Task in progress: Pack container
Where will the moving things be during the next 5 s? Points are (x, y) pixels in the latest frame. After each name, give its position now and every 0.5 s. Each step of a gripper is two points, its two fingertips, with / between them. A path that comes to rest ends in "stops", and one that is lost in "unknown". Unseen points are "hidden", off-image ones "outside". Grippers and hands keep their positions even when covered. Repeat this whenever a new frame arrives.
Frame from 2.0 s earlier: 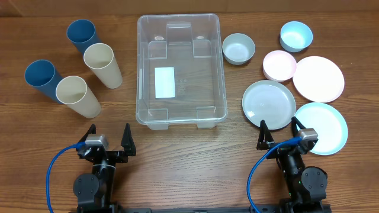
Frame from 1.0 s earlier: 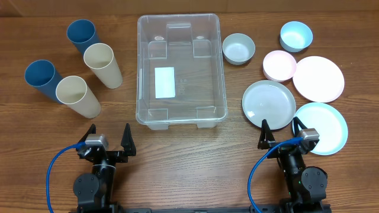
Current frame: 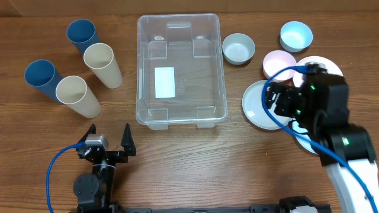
grey plate: (269, 105) (269, 105) (269, 105) (254, 110) (266, 90) (214, 71) (183, 80) (179, 93) (182, 96) stops
robot's right gripper: (264, 91)/(295, 97) (271, 115)/(292, 132) (270, 127)/(280, 139) (274, 132)/(274, 132) (292, 110)/(292, 110) (264, 71)/(264, 71) (207, 88)/(207, 88) (202, 95)/(213, 96) (195, 77)/(214, 77) (332, 66)/(351, 82) (352, 135)/(362, 153)

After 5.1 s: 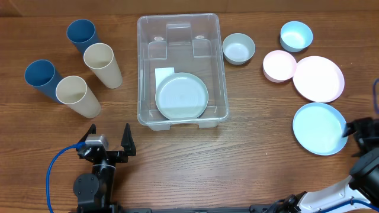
light blue plate: (320, 128) (319, 124) (326, 121) (291, 112) (267, 101) (273, 85) (241, 89) (208, 93) (182, 96) stops
pink plate: (318, 79) (318, 75) (319, 72) stops
robot's right gripper: (343, 140)/(354, 157) (332, 148)/(332, 148) (330, 150)/(330, 150) (303, 133)/(303, 133) (288, 119)/(289, 119) (306, 100)/(306, 100) (248, 80)/(248, 80) (208, 88)/(208, 88) (203, 93)/(212, 93) (245, 53)/(263, 58) (324, 74)/(336, 85)

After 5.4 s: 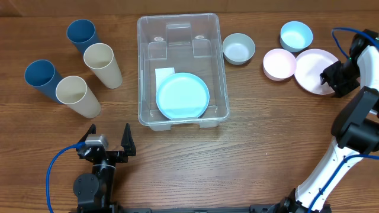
pink plate: (319, 72) (330, 62) (342, 53) (292, 65) (225, 82) (185, 92) (184, 94) stops
pink bowl: (280, 64) (276, 65) (273, 65) (272, 65) (272, 65) (272, 65) (272, 65) (272, 65) (272, 65) (281, 71) (238, 12)
robot's right gripper: (323, 86)/(333, 97) (325, 94)/(325, 94) (356, 86)/(356, 86) (281, 34)/(281, 34) (212, 79)/(212, 79) (203, 93)/(219, 92) (226, 41)/(246, 43) (281, 57)/(297, 65) (280, 76)/(288, 80) (297, 82)/(297, 82) (253, 17)/(253, 17)

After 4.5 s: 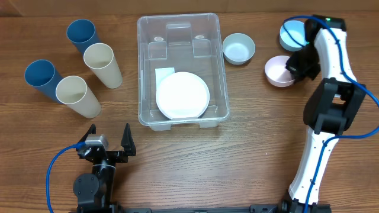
pink bowl: (281, 71) (238, 12) (195, 29) (192, 49) (194, 53) stops
grey bowl: (239, 49) (239, 49) (239, 49) (239, 49) (239, 49) (239, 49) (239, 49) (240, 54) (253, 14) (191, 30) (193, 41)
robot's right gripper: (297, 82)/(297, 82) (253, 17)/(253, 17) (202, 27)/(203, 27) (206, 42)/(212, 42) (197, 38)/(209, 36) (261, 29)/(279, 38) (251, 56)/(257, 60) (256, 61)/(256, 61) (268, 23)/(268, 23) (213, 35)/(213, 35) (201, 40)/(218, 40)

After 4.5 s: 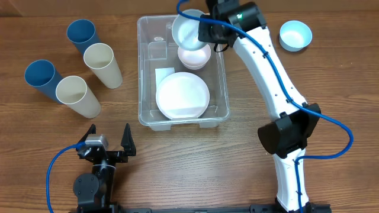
grey bowl: (191, 30) (193, 41) (195, 51) stops
light blue bowl: (296, 36) (296, 36) (296, 36) (296, 36) (296, 36) (292, 39) (288, 42) (256, 43) (222, 44) (195, 46) (195, 49)
robot's right gripper: (213, 35)/(213, 35) (201, 40)/(218, 40) (192, 51)/(207, 49) (194, 61)/(209, 58) (254, 10)/(273, 16) (299, 35)/(314, 46) (299, 53)/(299, 53) (288, 4)/(288, 4) (199, 33)/(201, 33) (207, 36)/(223, 36) (209, 26)/(241, 28)

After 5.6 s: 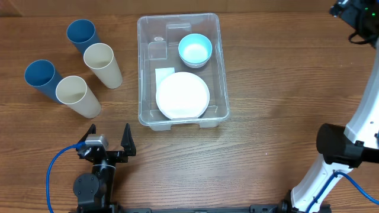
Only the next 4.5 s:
cream cup: (79, 97) (79, 97) (79, 97) (79, 97) (79, 99) (69, 95) hidden hidden hidden (159, 45)
robot's left gripper: (96, 125)/(127, 124) (94, 119)/(128, 120) (97, 83)/(128, 79) (74, 87)/(105, 79) (91, 91)/(92, 91) (82, 86)/(82, 86) (154, 32)/(155, 32) (166, 28)/(167, 28) (157, 32)/(172, 32) (130, 33)/(164, 31)

